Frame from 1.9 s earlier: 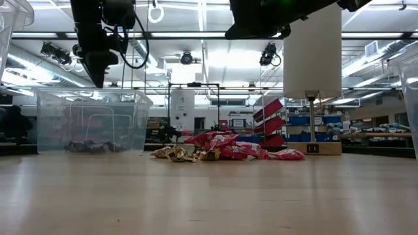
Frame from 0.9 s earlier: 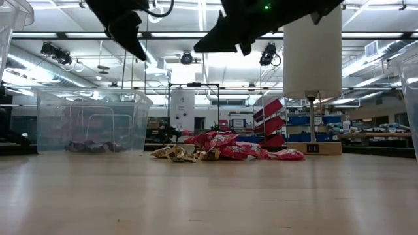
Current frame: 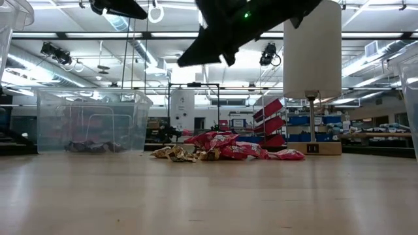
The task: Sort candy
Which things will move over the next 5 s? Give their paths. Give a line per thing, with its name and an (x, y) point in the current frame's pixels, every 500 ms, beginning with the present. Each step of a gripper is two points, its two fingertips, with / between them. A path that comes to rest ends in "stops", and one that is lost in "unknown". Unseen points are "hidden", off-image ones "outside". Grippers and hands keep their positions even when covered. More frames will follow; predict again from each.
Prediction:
gold wrapped candy: (181, 155) (181, 155) (181, 155) (180, 155) (185, 140) (193, 116) (197, 101) hidden hidden hidden hidden
robot's left gripper: (145, 18)/(147, 17) (143, 27)/(145, 26) (143, 27)/(145, 26) (143, 28)/(145, 27) (144, 30)/(146, 29) (146, 34)/(148, 34) stops
robot's right gripper: (178, 65)/(178, 65) (189, 121)/(190, 121) (181, 137)/(186, 134) (185, 159)/(189, 154) (186, 157)/(186, 156) (186, 141)/(186, 141) (245, 71)/(245, 71) (385, 20)/(385, 20) outside outside outside

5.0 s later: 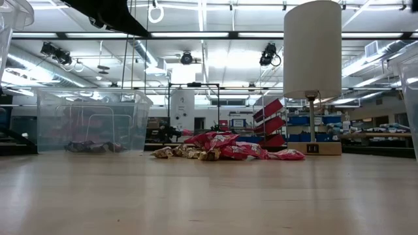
gold wrapped candy: (209, 155) (209, 155) (209, 155) (209, 155) (209, 155) (208, 155) (252, 111) (296, 67) (322, 40) hidden hidden
robot's right gripper: outside (289, 32)/(289, 35) (213, 59)/(214, 60) (204, 114)/(205, 110) (208, 153)/(205, 145) (211, 156)/(209, 152) (208, 141)/(208, 141) (257, 73)/(257, 73) (360, 11)/(360, 11) outside outside

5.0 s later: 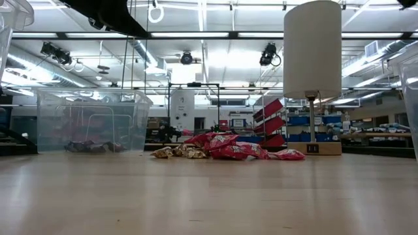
robot's right gripper: outside outside outside outside outside (330, 0)/(330, 0) (222, 8)/(222, 8) (193, 32)/(193, 32) (188, 79)/(188, 79) (188, 130)/(188, 130) (210, 154)/(210, 154)

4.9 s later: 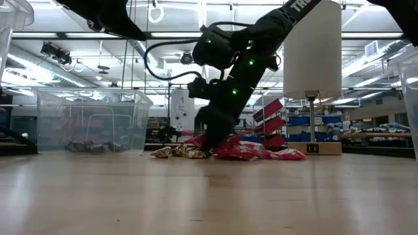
red candy packet: (253, 150) (263, 151) stops
red candy packet: (288, 155) (300, 155) stops
robot's left gripper: (143, 39)/(146, 39) (144, 45)/(147, 45) (144, 45)/(147, 45) (144, 46)/(146, 46) (157, 37)/(157, 35) (172, 32)/(171, 29) stops
robot's right gripper: (204, 150)/(204, 150) (196, 146)/(196, 146) (192, 148)/(194, 144) (198, 156)/(201, 150) (195, 153)/(197, 149) (195, 153)/(197, 149) (195, 152)/(197, 149) (199, 153)/(199, 152) (200, 155)/(200, 155) (200, 147)/(200, 147) (198, 146)/(199, 144)

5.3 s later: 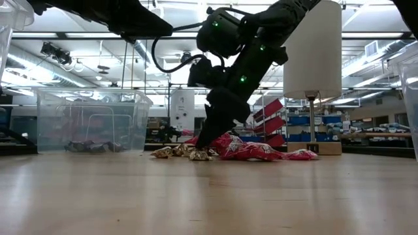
gold wrapped candy: (200, 155) (200, 155) (200, 155) (215, 131) (241, 91) (267, 51) hidden hidden hidden hidden hidden
robot's right gripper: (198, 147)/(199, 144) (204, 160)/(205, 155) (205, 160)/(205, 159) (204, 159)/(204, 158) (212, 123)/(212, 122) (252, 57)/(251, 58) (344, 19)/(342, 22) outside outside outside outside

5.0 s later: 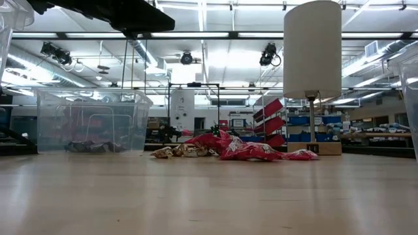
robot's left gripper: (174, 26)/(174, 23) (174, 27)/(173, 24) (174, 27)/(173, 24) (174, 27)/(174, 24) (174, 25)/(175, 22) (161, 11)/(163, 9) (138, 3)/(141, 3) (130, 10)/(133, 10) (129, 17)/(132, 18) (128, 22)/(131, 23) (128, 25)/(131, 25)
robot's right gripper: outside outside outside outside outside (207, 4)/(207, 4) (177, 46)/(177, 46) (170, 93)/(170, 93) (180, 132)/(181, 130) (184, 143)/(187, 138) (187, 156)/(190, 150)

